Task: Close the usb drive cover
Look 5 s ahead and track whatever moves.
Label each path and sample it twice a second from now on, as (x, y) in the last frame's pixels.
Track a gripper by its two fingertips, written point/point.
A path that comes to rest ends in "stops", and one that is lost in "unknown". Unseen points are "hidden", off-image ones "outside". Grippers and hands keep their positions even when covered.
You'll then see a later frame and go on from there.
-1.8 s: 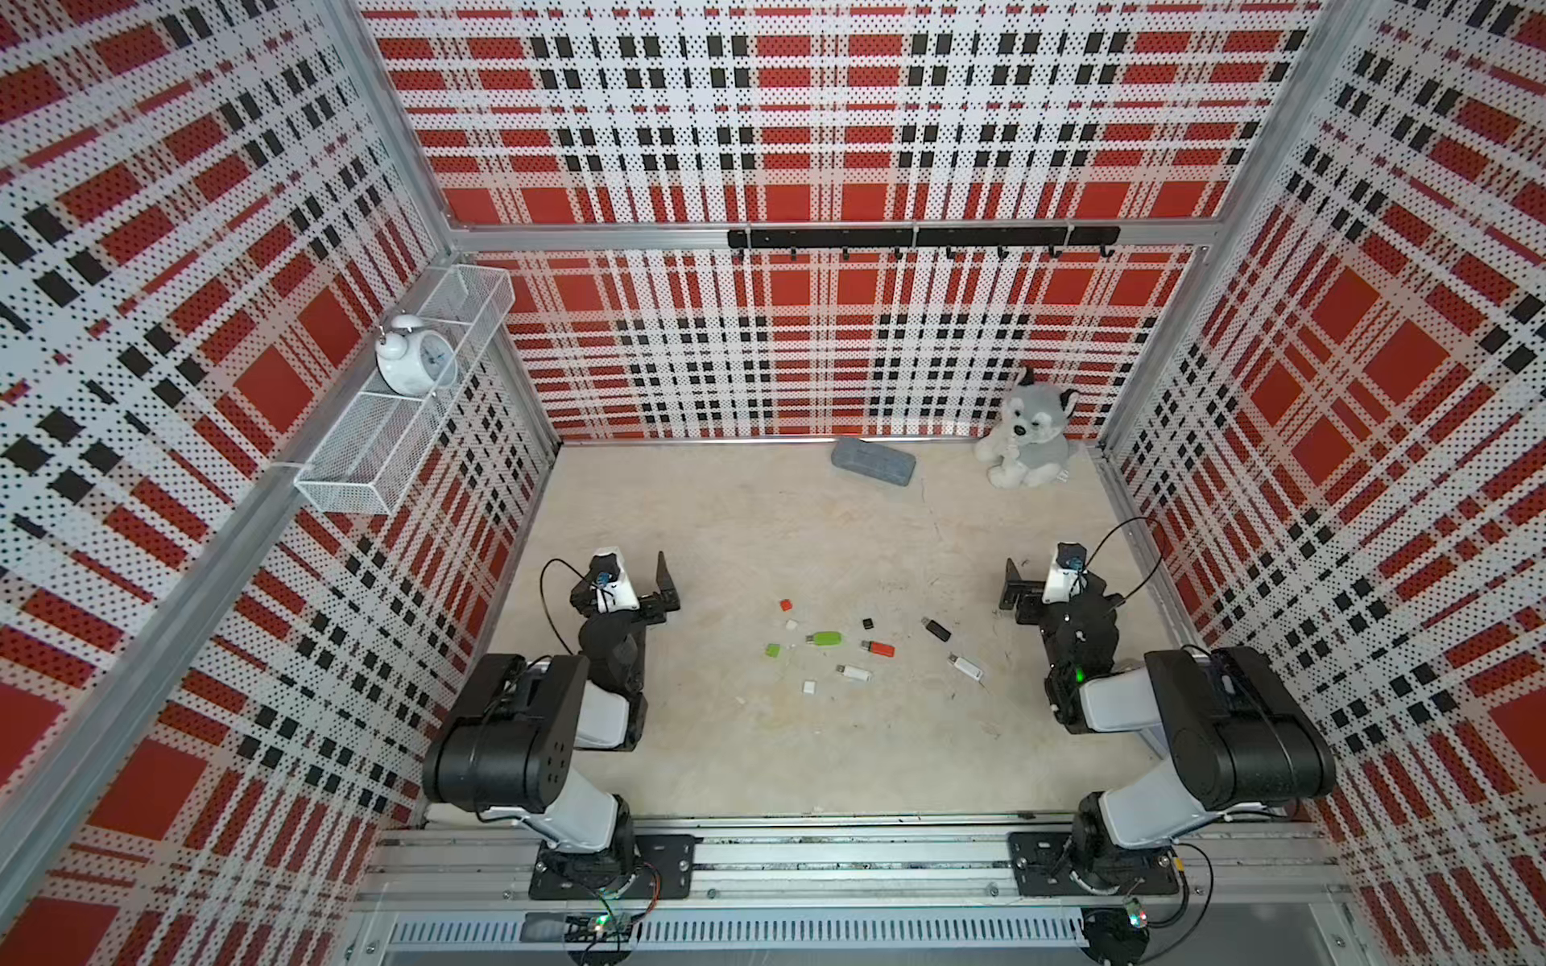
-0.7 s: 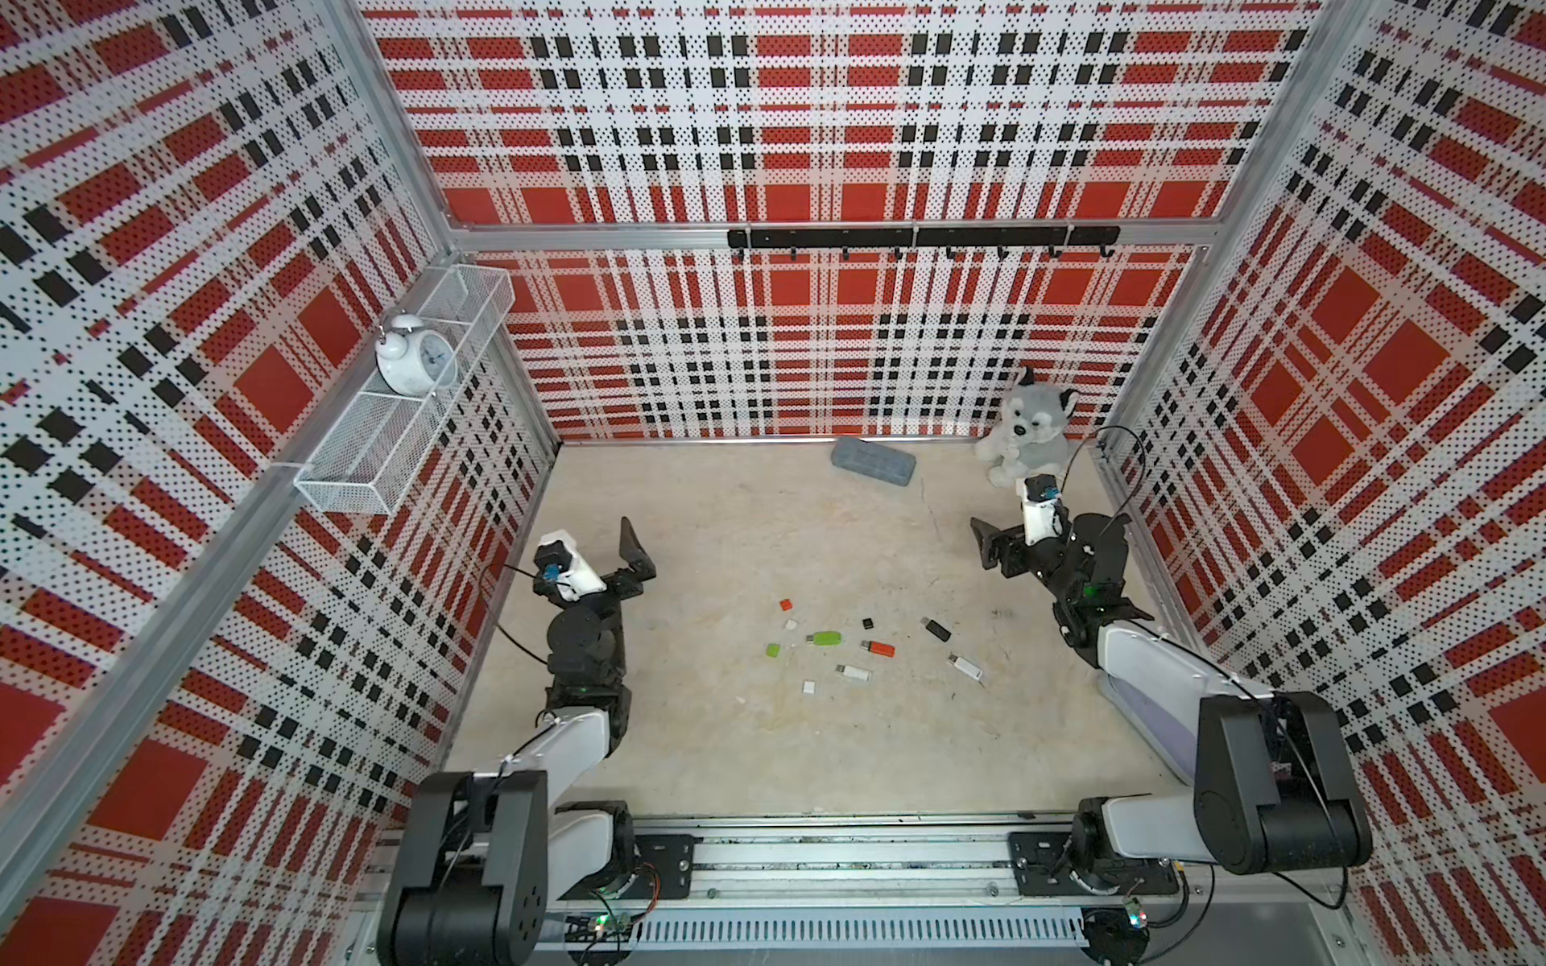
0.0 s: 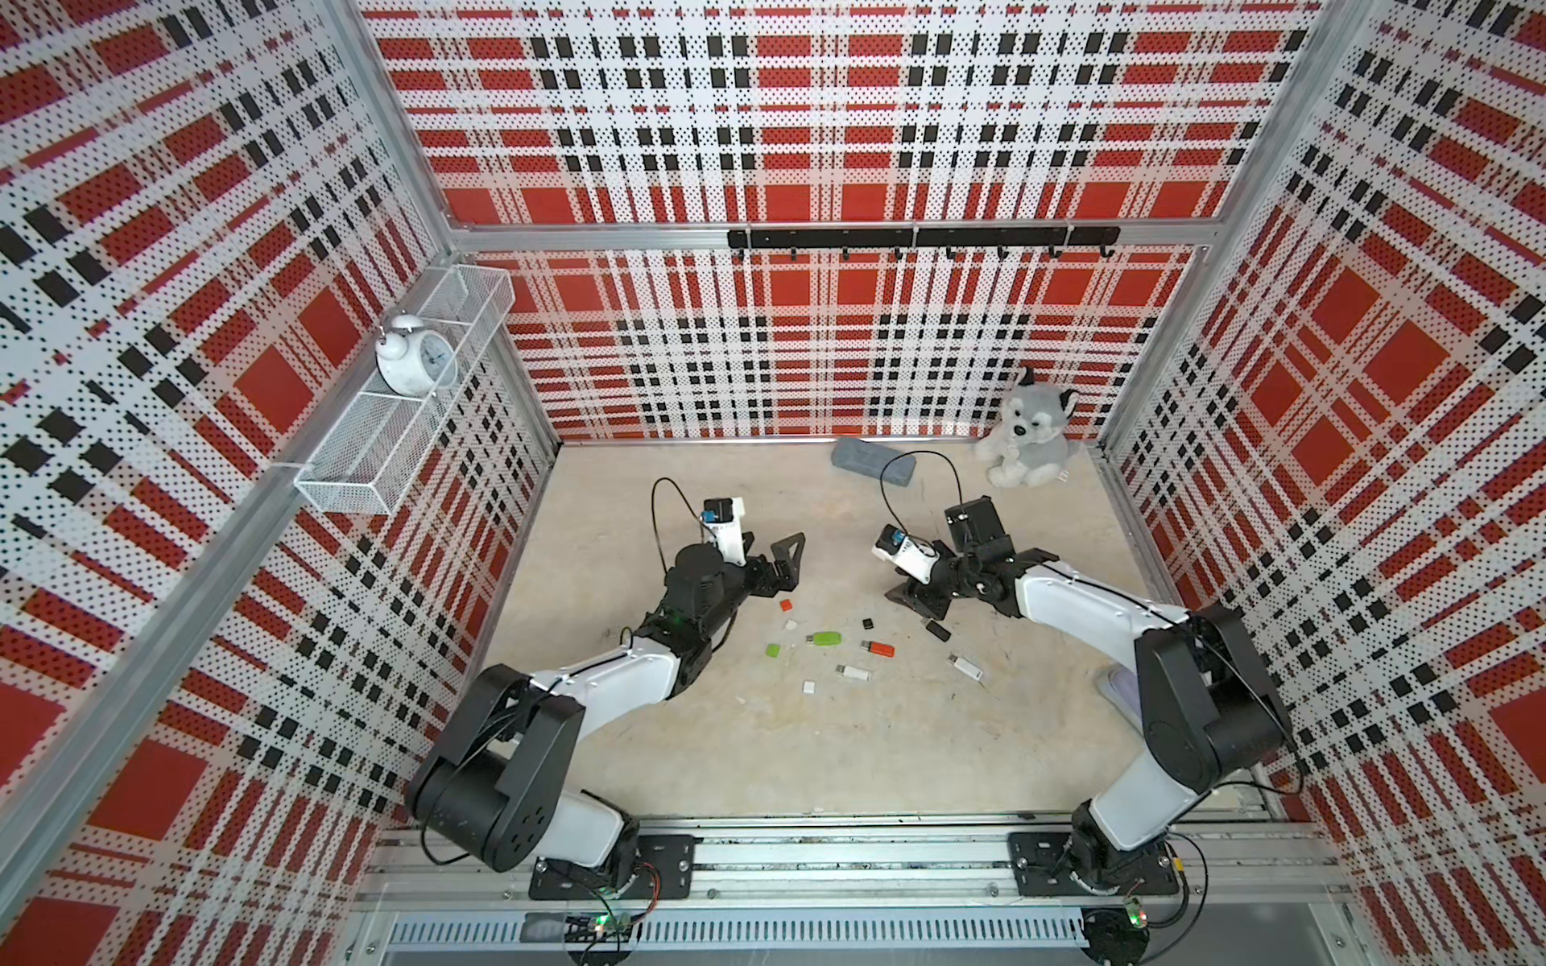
robot's left gripper: (749, 534)/(799, 535) (736, 548)/(787, 547) (723, 551)/(774, 547) (727, 551)/(777, 549) (730, 553)/(780, 551) (730, 554)/(780, 551) (729, 552)/(778, 550) (730, 553)/(779, 550) (730, 553)/(779, 550) (730, 553)/(780, 550) (750, 567)/(791, 565)
robot's right gripper: (890, 595)/(900, 571) (880, 623)/(884, 601) (873, 627)/(874, 608) (871, 634)/(871, 619) (871, 636)/(872, 617) (862, 637)/(867, 616) (865, 634)/(869, 621) (865, 635)/(869, 621) (866, 633)/(869, 622) stops

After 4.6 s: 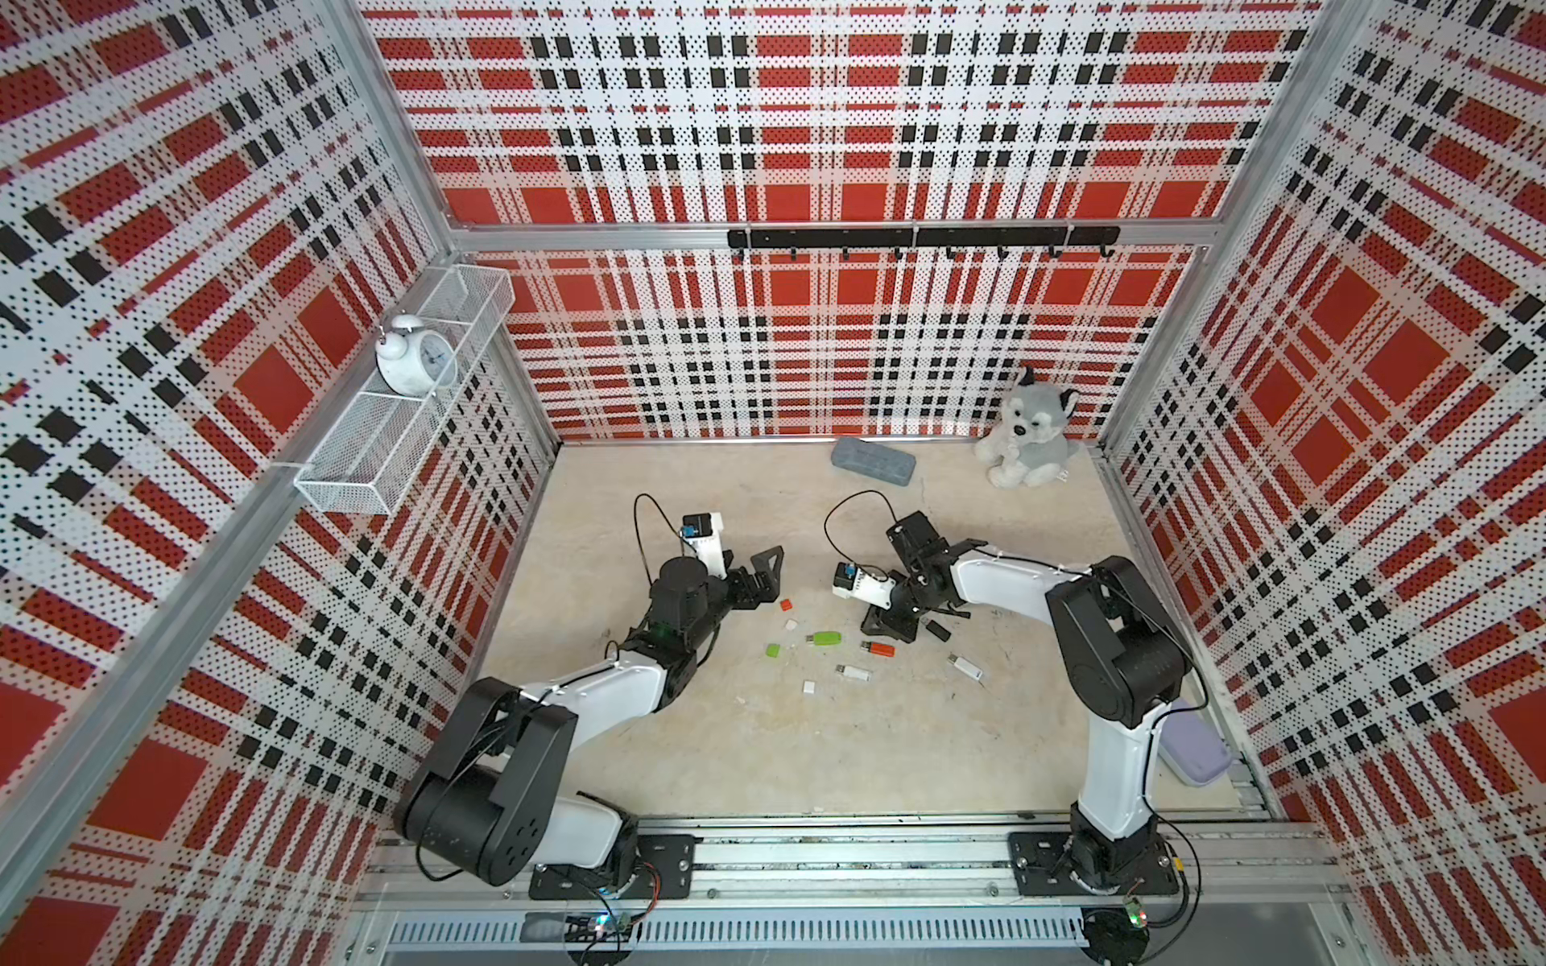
small black USB cap: hidden hidden hidden (860, 601) hidden hidden hidden hidden (940, 599) stops
robot's left gripper: (731, 553)/(780, 551) (759, 569)/(795, 567) (822, 573)/(839, 571) (840, 579)/(851, 577) (800, 564)/(813, 560) (803, 560)/(818, 558) (805, 559)/(821, 557) stops
robot's right gripper: (867, 632)/(869, 622) (860, 616)/(863, 605) (857, 598)/(859, 586) (855, 591)/(858, 578) (891, 543)/(904, 532) (942, 599)/(966, 599) (935, 609)/(957, 611) (912, 604)/(933, 607) (938, 585)/(957, 574) (945, 611)/(953, 592) (945, 607)/(949, 590)

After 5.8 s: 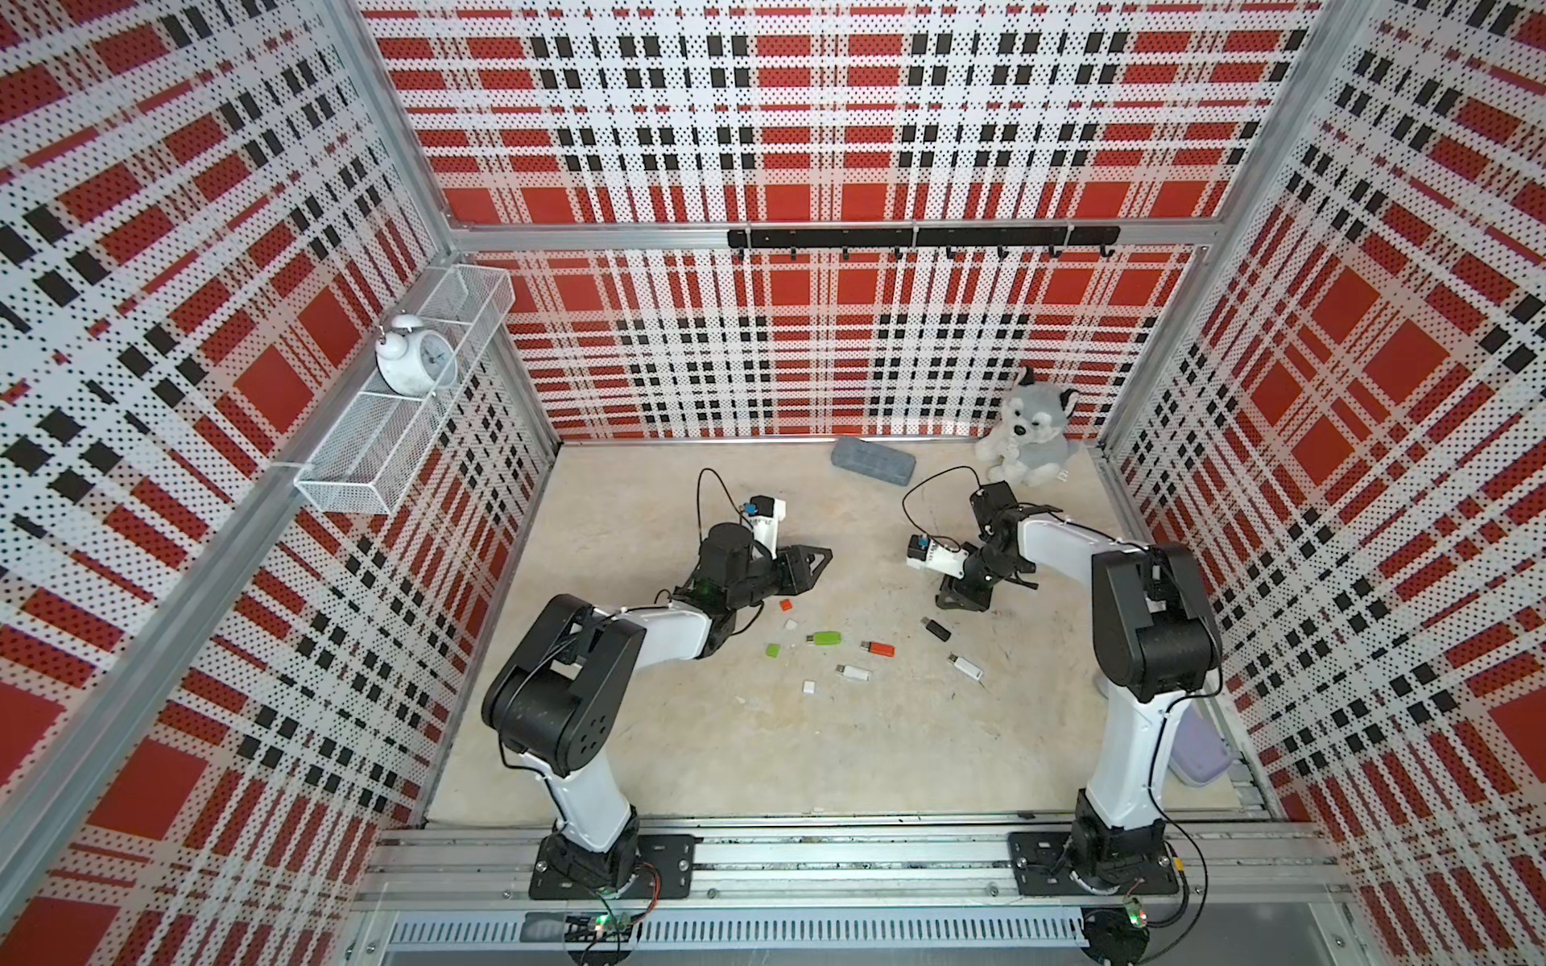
small black USB cap: (940, 599) (940, 599) hidden hidden hidden hidden (879, 630) stops
robot's right gripper: (943, 606)/(947, 591) (942, 604)/(945, 591) (942, 601)/(944, 592) (935, 601)/(937, 592) (896, 589)/(898, 577) (889, 574)/(893, 559) (889, 616)/(898, 604) (894, 641)/(903, 624) (883, 637)/(888, 618) stops

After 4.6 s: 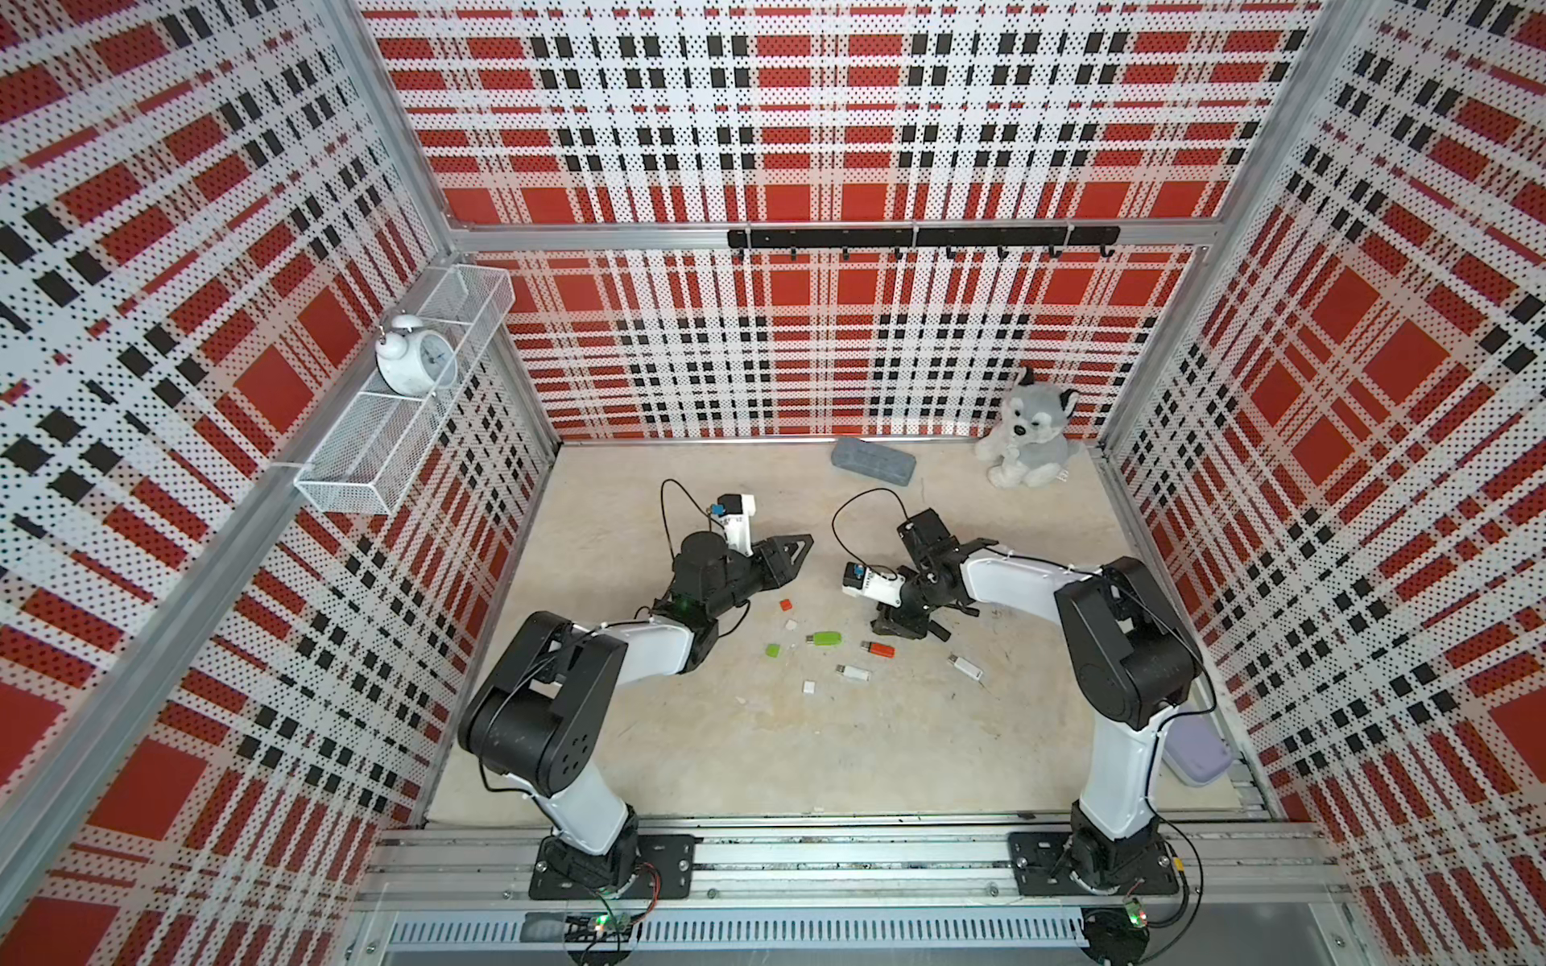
small black USB cap: (877, 628) (877, 628) (877, 626) (877, 625) (877, 624) (875, 610) (870, 593) (865, 582) (865, 582) (865, 582) (860, 566)
robot's left gripper: (795, 543)/(810, 539) (795, 543)/(811, 539) (795, 543)/(811, 540) (796, 545)/(812, 540) (802, 555)/(817, 550) (822, 563)/(836, 559) (843, 578)/(855, 571) (863, 579)/(871, 572) stops
robot's right gripper: (878, 631)/(882, 610) (878, 627)/(881, 611) (879, 627)/(881, 613) (879, 625)/(880, 615) (879, 626)/(881, 616) (878, 611)/(881, 601) (873, 589)/(876, 579) (871, 588)/(875, 577) (870, 585)/(874, 574) (870, 585)/(873, 574) (879, 590)/(887, 569)

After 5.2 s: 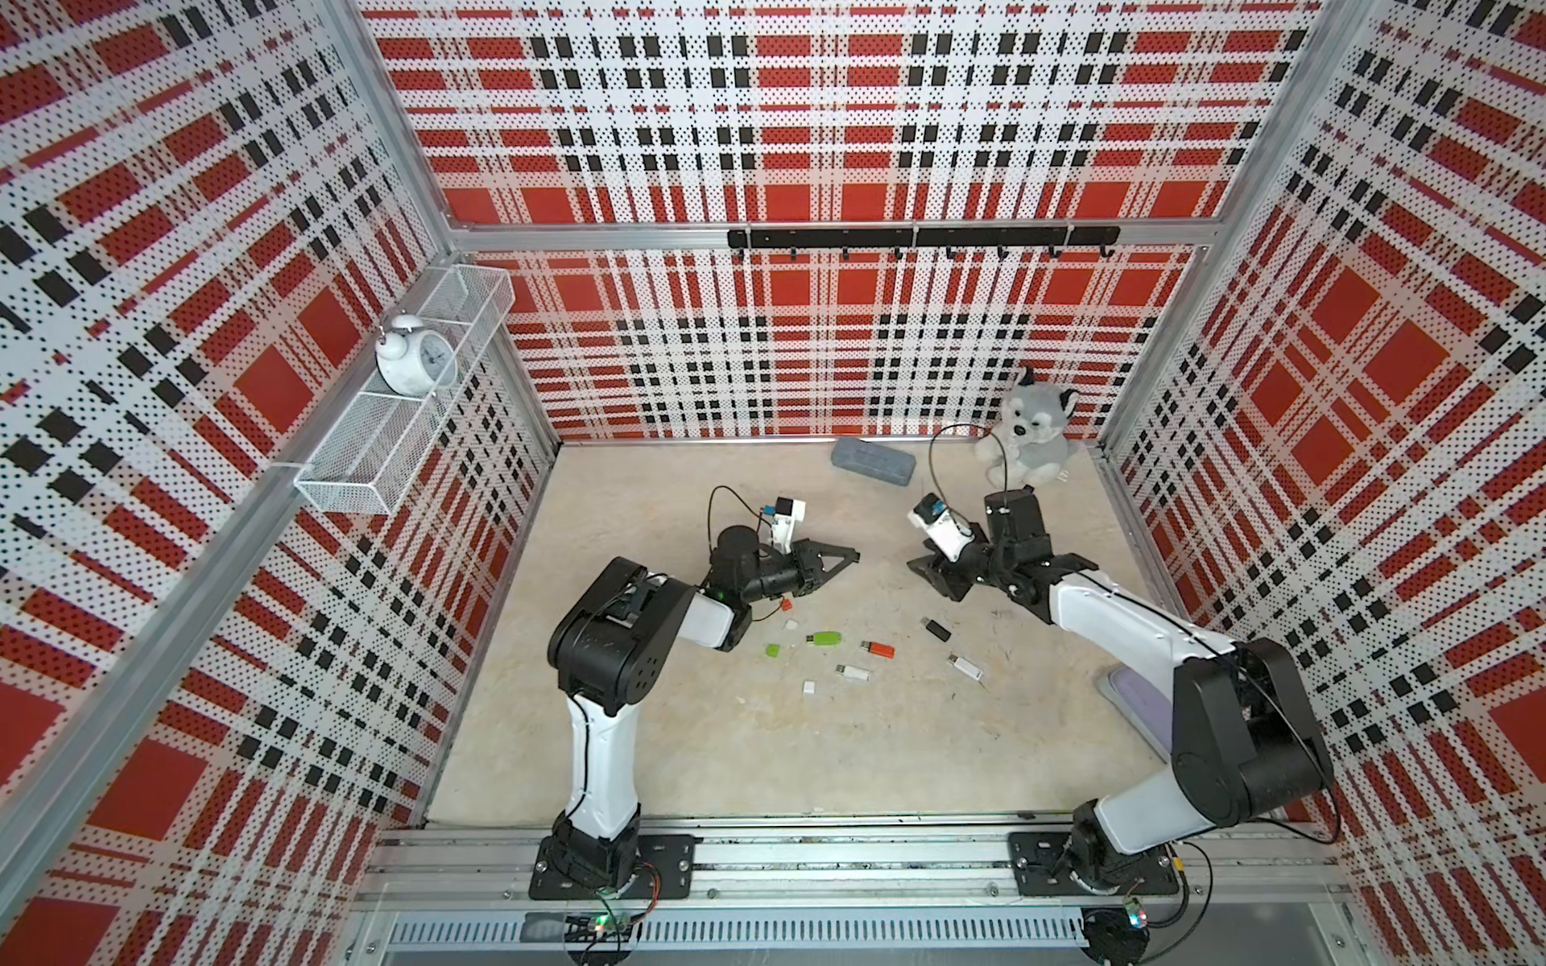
small black USB cap: (858, 555) (850, 524) (844, 532) (838, 539) (838, 539) (836, 537) (844, 511) (861, 512) (871, 526) stops
black USB drive: (937, 630) (937, 630) (937, 630) (937, 630) (937, 630) (926, 609) (896, 584) (885, 558) (882, 543) stops
robot's left gripper: (854, 557)/(856, 555) (846, 524)/(850, 524) (837, 540)/(841, 540) (836, 540)/(840, 540) (833, 540)/(837, 540) (829, 538)/(833, 538) (834, 507)/(838, 508) (859, 511)/(863, 513) (869, 526)/(873, 528) stops
robot's right gripper: (909, 566)/(925, 546) (937, 619)/(959, 613) (938, 637)/(960, 628) (937, 636)/(950, 629) (939, 635)/(947, 630) (931, 619)/(938, 613) (899, 599)/(905, 590) (889, 571)/(897, 562) (887, 555)/(894, 547) stops

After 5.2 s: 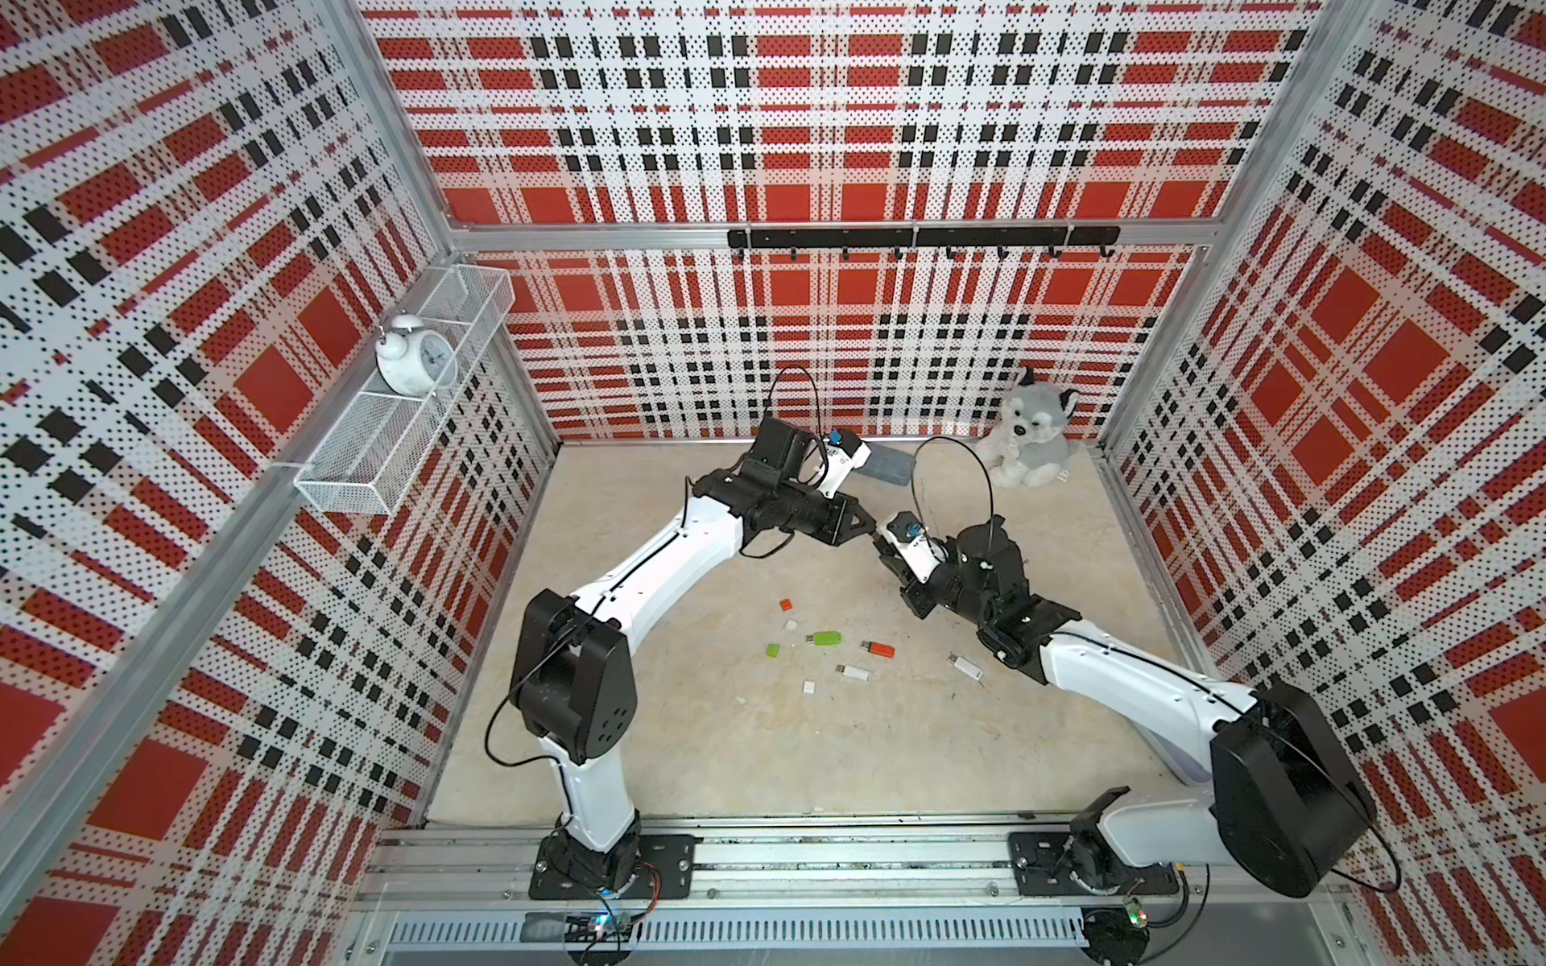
small black USB cap: (874, 529) (874, 529) (874, 529) (874, 529) (868, 524) (851, 512) stops
robot's left gripper: (871, 525)/(875, 526) (871, 525)/(876, 526) (872, 525)/(876, 526) (874, 525)/(878, 527) (848, 528)/(852, 529) (843, 510)/(846, 509) stops

